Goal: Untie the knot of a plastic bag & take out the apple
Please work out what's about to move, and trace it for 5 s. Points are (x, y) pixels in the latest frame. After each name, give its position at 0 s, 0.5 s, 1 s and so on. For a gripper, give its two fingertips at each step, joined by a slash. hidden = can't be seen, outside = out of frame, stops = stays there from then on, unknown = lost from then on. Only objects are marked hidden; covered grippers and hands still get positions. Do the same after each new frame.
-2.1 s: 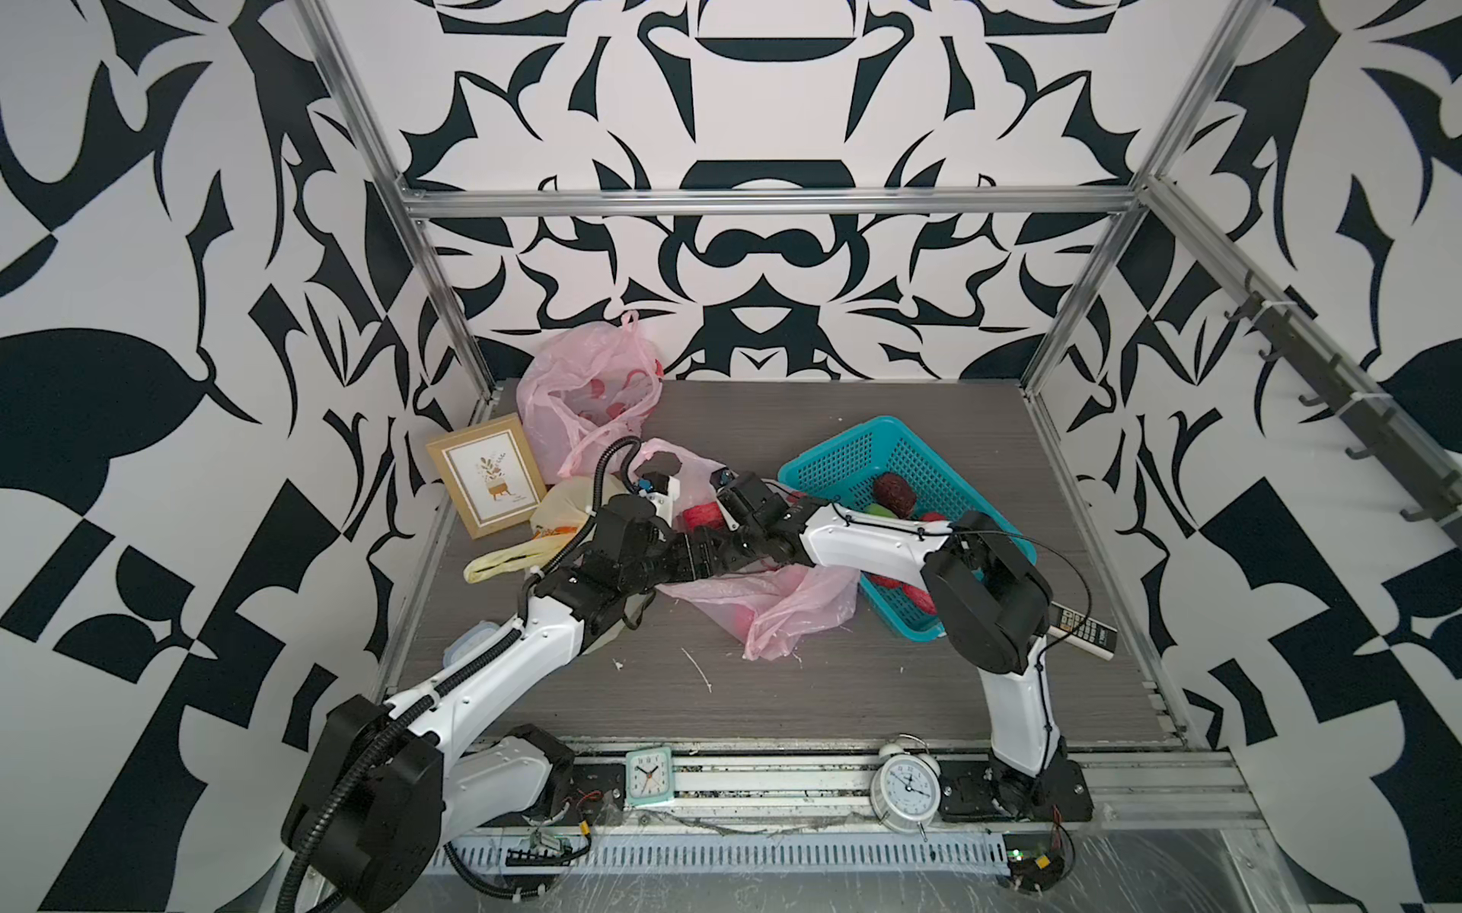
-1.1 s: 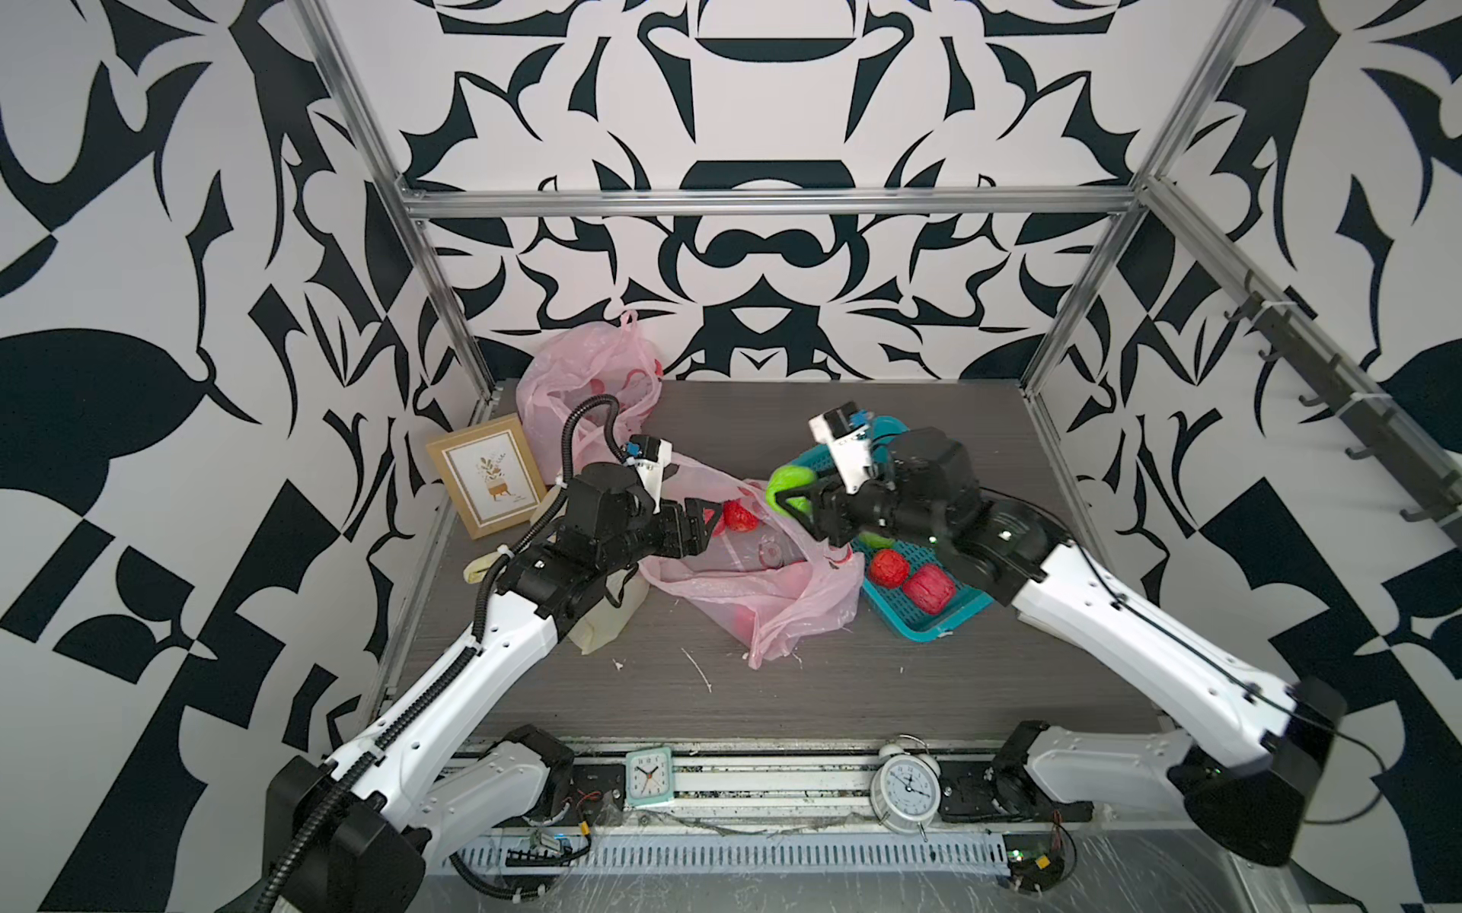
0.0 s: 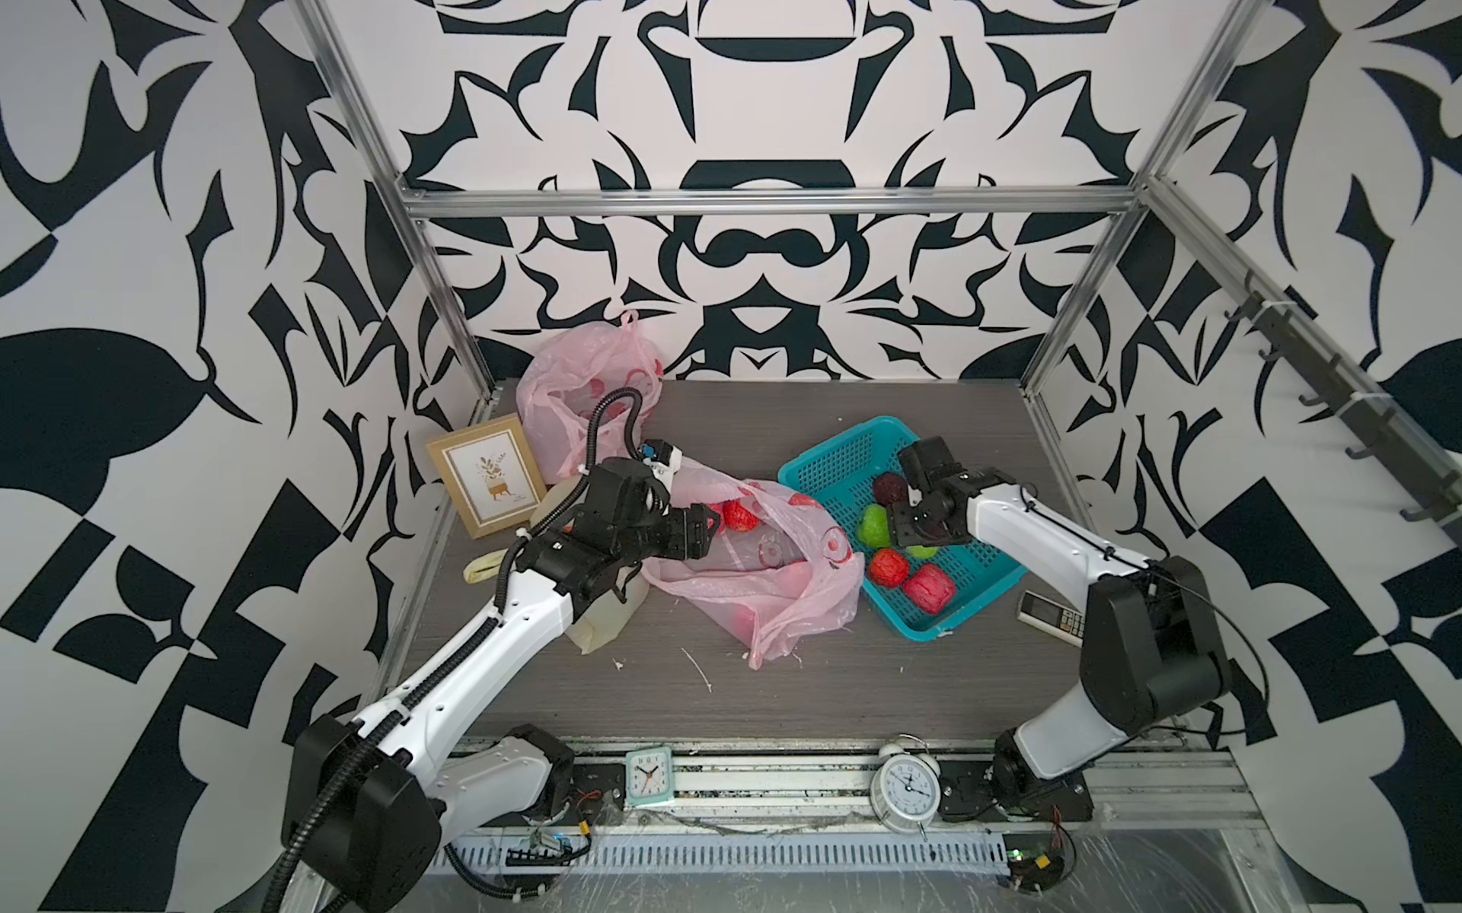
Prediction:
pinkish-red apple: (706, 523) hidden hidden hidden hidden hidden hidden (834, 461) (854, 472) (852, 491) (852, 491)
left gripper: (720, 516)/(710, 548) (704, 504)/(697, 537) (689, 493)/(683, 527) (677, 484)/(672, 519) (679, 487)/(672, 521) (681, 488)/(672, 523) (682, 491)/(672, 528) (685, 500)/(672, 536) (710, 514)/(697, 547) (736, 518)/(724, 550) (737, 520)/(723, 548)
right gripper: (891, 511)/(898, 543) (814, 513)/(823, 545) (738, 515)/(748, 546) (676, 516)/(688, 547) (678, 514)/(689, 545) (682, 514)/(694, 545) (737, 496)/(755, 529) (820, 463)/(845, 498) (837, 461)/(849, 495) (831, 468)/(841, 498) (841, 484)/(859, 516)

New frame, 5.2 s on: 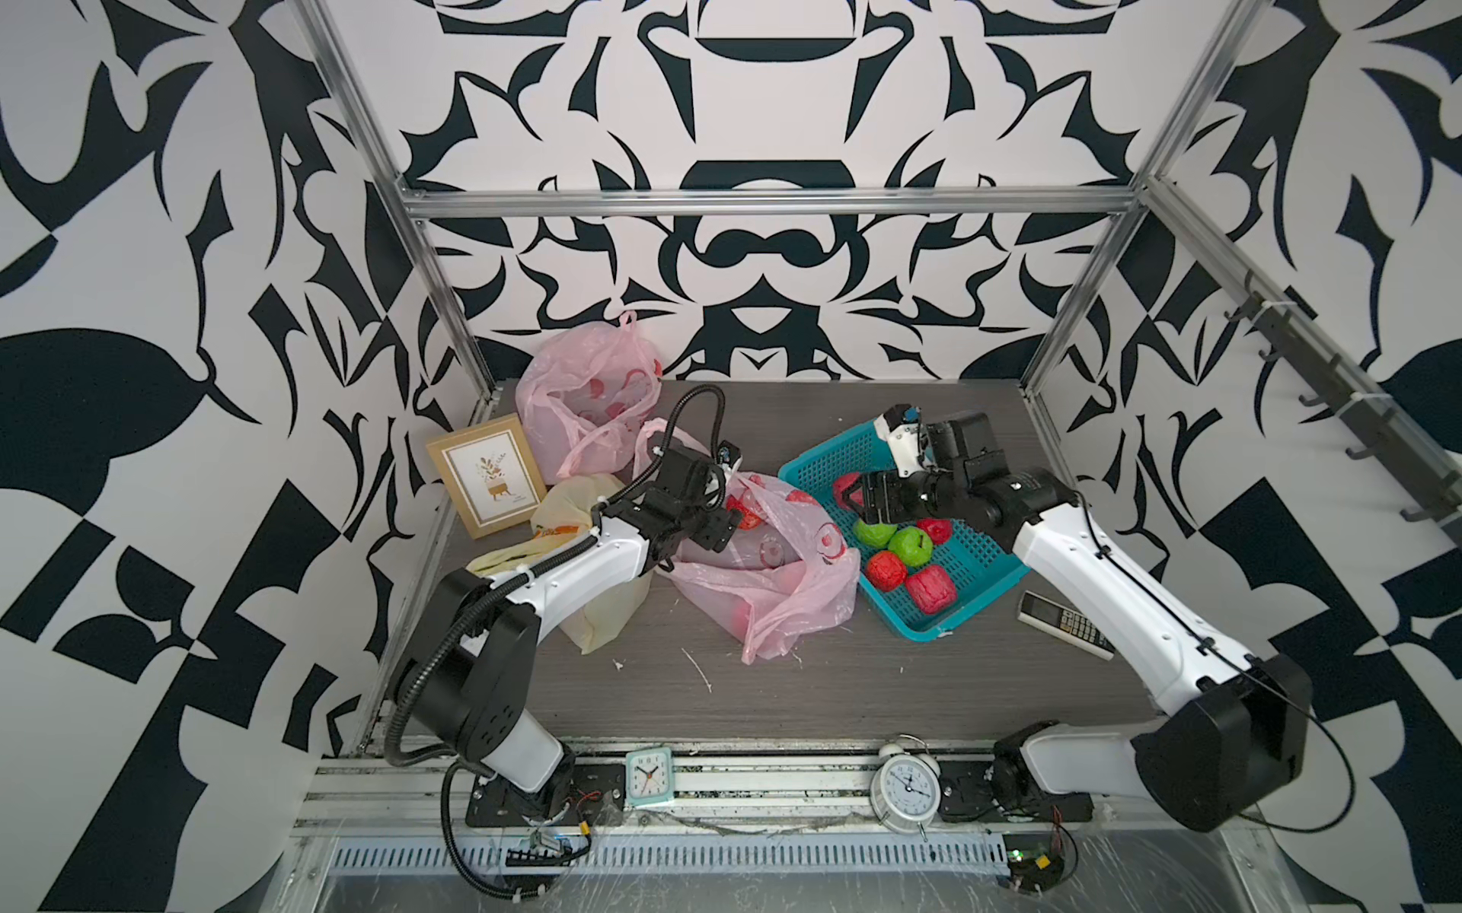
pink plastic bag: (752, 552) (747, 547) (736, 530) (720, 502) (720, 504) (723, 511) (737, 546) (744, 558) (746, 559) (747, 559) (742, 548)
red apple: (745, 509) (740, 505) (726, 493) (701, 475) (697, 477) (701, 485) (713, 511) (722, 519) (721, 519) (720, 520) hidden
pinkish-red apple: hidden hidden hidden (744, 516) (741, 520) hidden hidden hidden (779, 559) (779, 555) hidden
left gripper: (738, 520)/(722, 548) (721, 505)/(705, 536) (707, 511)/(694, 545) (706, 544)/(696, 577) (729, 561)/(714, 585) (728, 559)/(715, 584) (723, 534)/(713, 561) (713, 546)/(704, 573) (710, 539)/(698, 568) stops
right gripper: (845, 491)/(866, 523) (825, 501)/(839, 536) (800, 488)/(812, 523) (763, 456)/(781, 486) (719, 475)/(736, 505) (718, 516)/(734, 543) (744, 561)/(762, 589) (747, 563)/(769, 593) (723, 545)/(741, 575) (704, 525)/(717, 555) (697, 520)/(710, 548)

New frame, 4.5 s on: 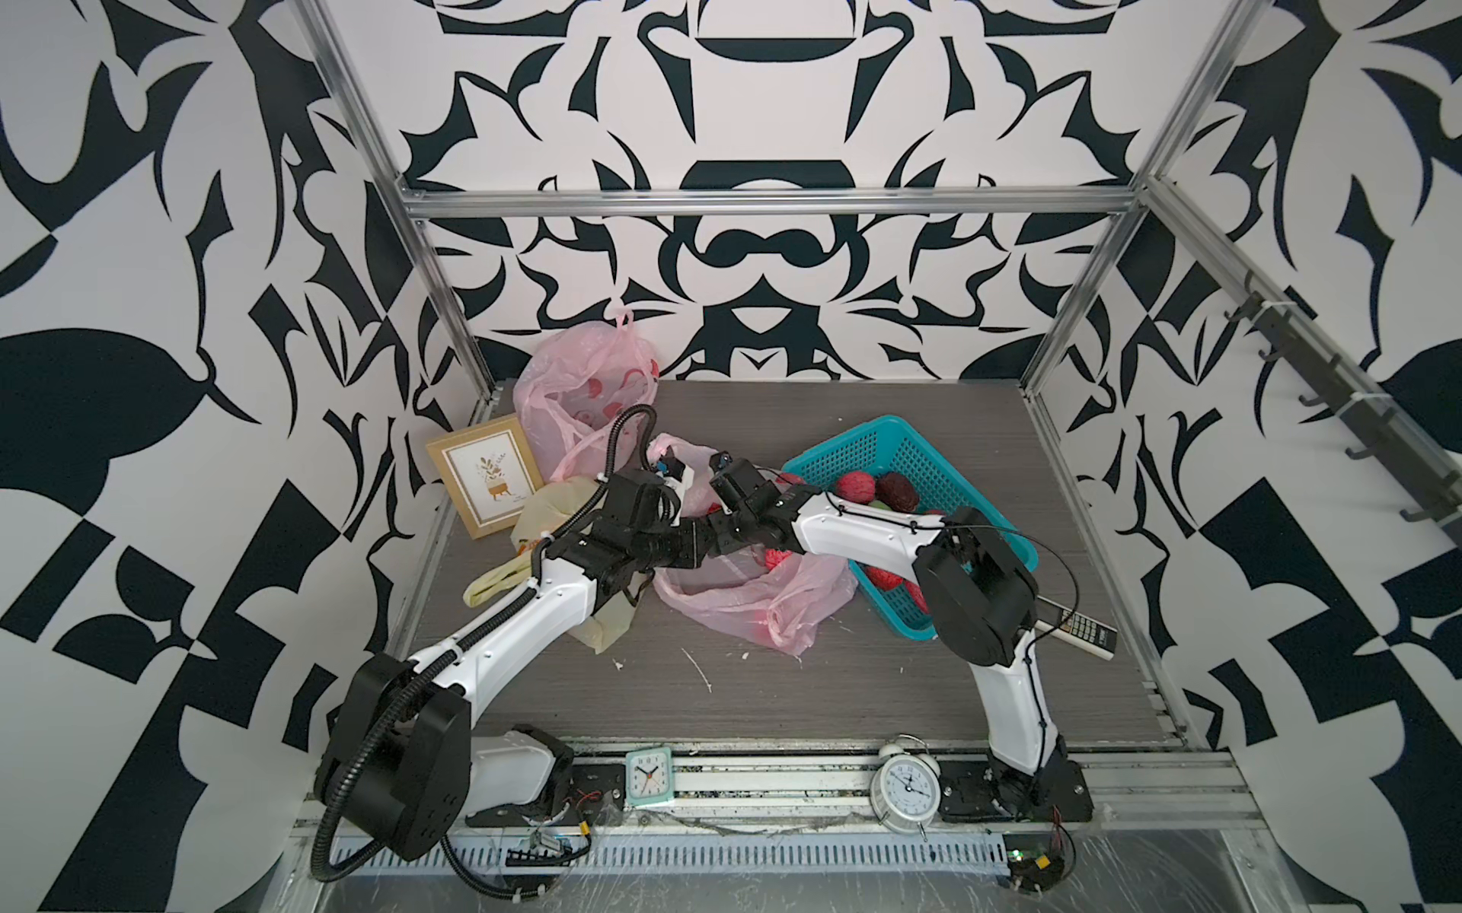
red apple: (720, 520) hidden (722, 516) (849, 469) hidden hidden (964, 566) stops
pinkish-red apple: (779, 555) hidden (772, 546) (772, 546) (772, 546) (772, 544) (774, 540) hidden hidden hidden (733, 498)
left gripper: (713, 534)/(701, 564) (708, 532)/(697, 564) (717, 527)/(701, 561) (730, 524)/(708, 560) (745, 531)/(727, 562) (761, 534)/(749, 562) (781, 524)/(767, 556) (795, 533)/(782, 565) (793, 536)/(780, 566) (767, 536)/(754, 568) (745, 507)/(726, 546)
right gripper: (704, 525)/(717, 555) (697, 520)/(710, 548) (713, 518)/(731, 550) (833, 482)/(850, 521) (908, 495)/(920, 530) (916, 515)/(925, 545) stops

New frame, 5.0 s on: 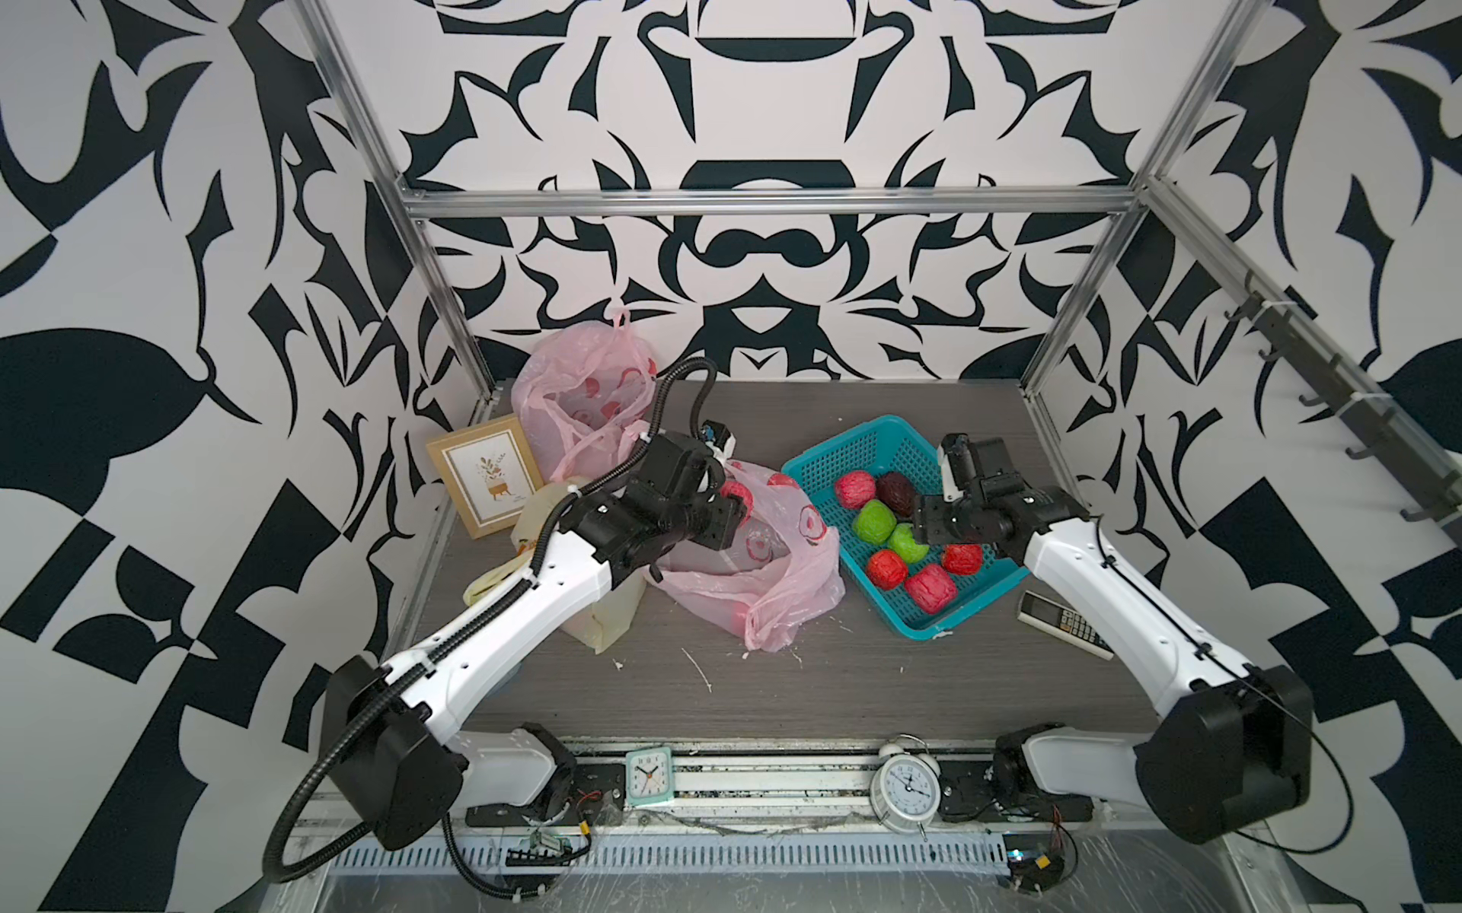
pink plastic bag: (742, 552) (742, 552) (740, 548) (740, 548) (742, 555) (741, 552) (722, 517) (715, 500) stops
pinkish-red apple: (733, 498) (866, 461) (882, 500) (843, 523) (838, 520) (838, 520) (838, 520) hidden hidden hidden hidden
left gripper: (745, 507)/(726, 546) (873, 466)/(848, 498) (898, 495)/(877, 525) (880, 504)/(859, 532) (848, 472)/(829, 502) (784, 500)/(761, 538) (751, 530)/(737, 567) (731, 535)/(722, 573) (729, 509)/(720, 548) stops
right gripper: (914, 511)/(923, 543) (953, 493)/(955, 532) (957, 498)/(959, 536) (942, 501)/(945, 540) (884, 525)/(905, 559) (814, 554)/(837, 583) (788, 503)/(811, 534) (788, 487)/(814, 521) (798, 554)/(819, 587) (783, 567)/(797, 595) (775, 561)/(785, 588)

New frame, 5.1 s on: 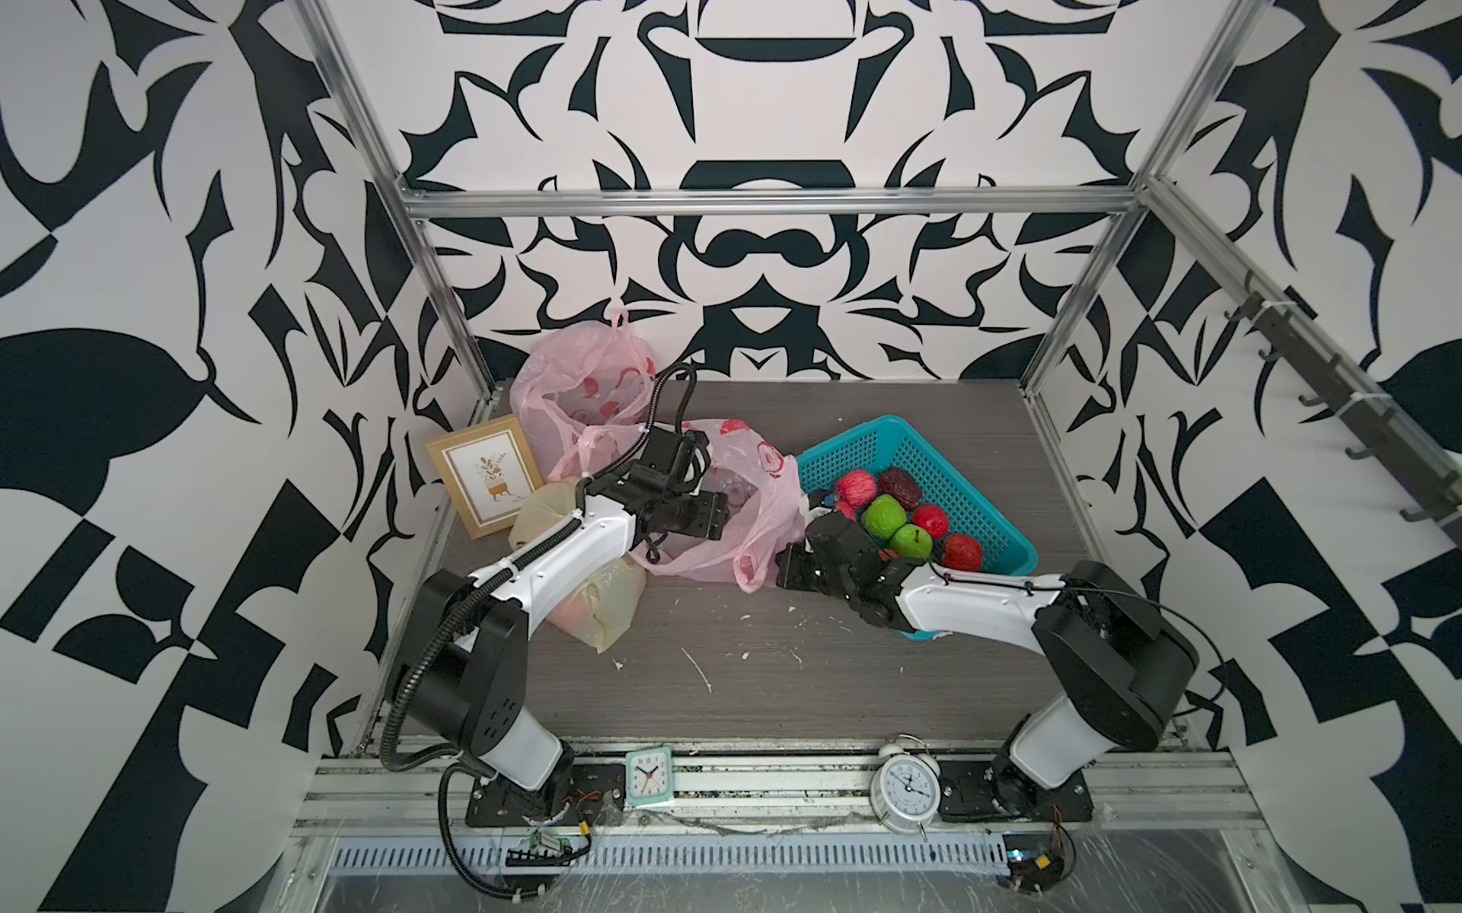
pink plastic bag: (715, 500) (721, 494) (716, 509) (720, 525) (727, 531) (729, 533) (729, 534) (740, 549) stops
red apple: hidden (761, 543) (733, 552) (725, 558) (724, 559) (724, 559) hidden (729, 571) (729, 569) (726, 571) hidden
left gripper: (729, 502)/(720, 539) (723, 500)/(714, 537) (716, 500)/(709, 536) (713, 505)/(703, 541) (706, 524)/(694, 559) (700, 552)/(691, 585) (701, 565)/(692, 599) stops
right gripper: (774, 559)/(783, 587) (776, 515)/(789, 554) (782, 519)/(792, 559) (780, 545)/(789, 582) (790, 521)/(808, 561) (730, 529)/(750, 564) (702, 543)/(722, 574) (723, 580)/(746, 610) (721, 576)/(744, 608) (711, 552)/(731, 586) (704, 560)/(720, 592)

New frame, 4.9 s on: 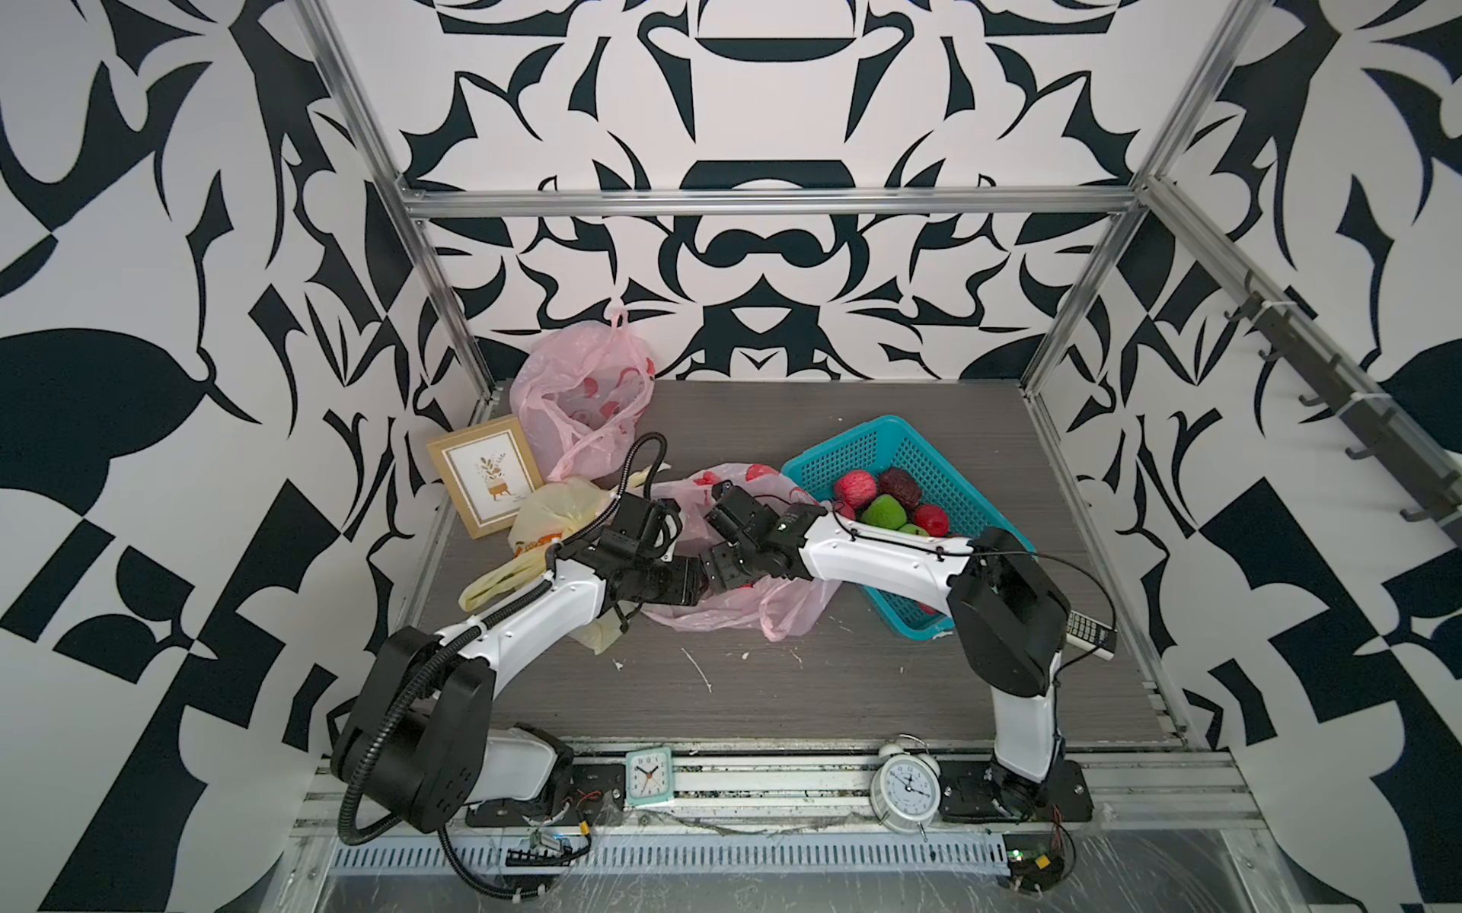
pink plastic bag: (740, 550) (740, 550) (742, 567) (739, 561) (738, 561) (742, 557) (744, 555) (741, 555) (722, 520) (716, 466) (711, 461)
red apple: hidden hidden (717, 550) (839, 474) (939, 516) (939, 546) stops
left gripper: (708, 573)/(697, 605) (706, 573)/(694, 605) (704, 546)/(694, 582) (684, 521)/(673, 562) (653, 509)/(646, 552) (667, 520)/(658, 559) (677, 517)/(667, 554) (680, 510)/(669, 547) (681, 504)/(669, 540) (681, 499)/(669, 537) (670, 498)/(660, 538)
right gripper: (704, 559)/(720, 591) (704, 564)/(720, 596) (704, 539)/(722, 575) (824, 472)/(838, 514) (923, 502)/(932, 541) (911, 523)/(923, 552) (879, 498)/(898, 530) (820, 504)/(844, 523) (777, 446)/(804, 468) (767, 384)/(785, 410) (767, 383)/(778, 409)

